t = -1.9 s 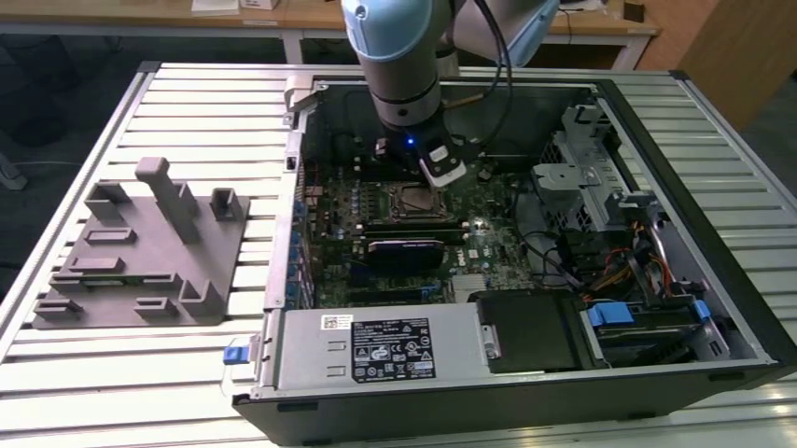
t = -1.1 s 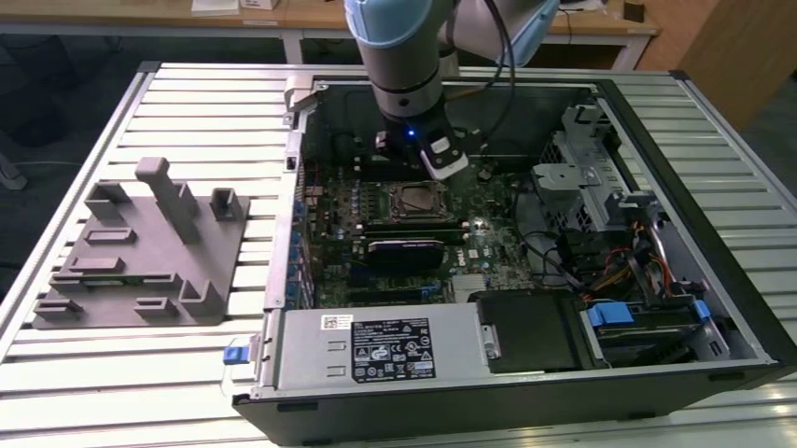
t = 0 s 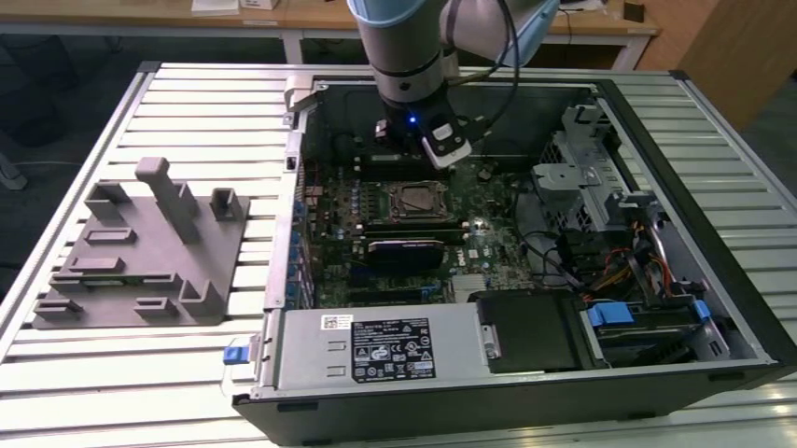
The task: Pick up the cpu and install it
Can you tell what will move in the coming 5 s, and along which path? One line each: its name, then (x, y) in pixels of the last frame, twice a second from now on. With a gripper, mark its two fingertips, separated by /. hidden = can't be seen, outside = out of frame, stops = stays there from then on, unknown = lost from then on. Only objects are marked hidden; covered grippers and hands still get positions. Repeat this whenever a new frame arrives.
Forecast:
gripper: (428, 163)/(428, 163) (428, 161)/(428, 161) (429, 159)/(428, 159) (429, 157)/(429, 157) (430, 159)/(430, 159) (432, 165)/(431, 165) (432, 172)/(432, 172) (433, 178)/(433, 178) (433, 183)/(433, 183) stops

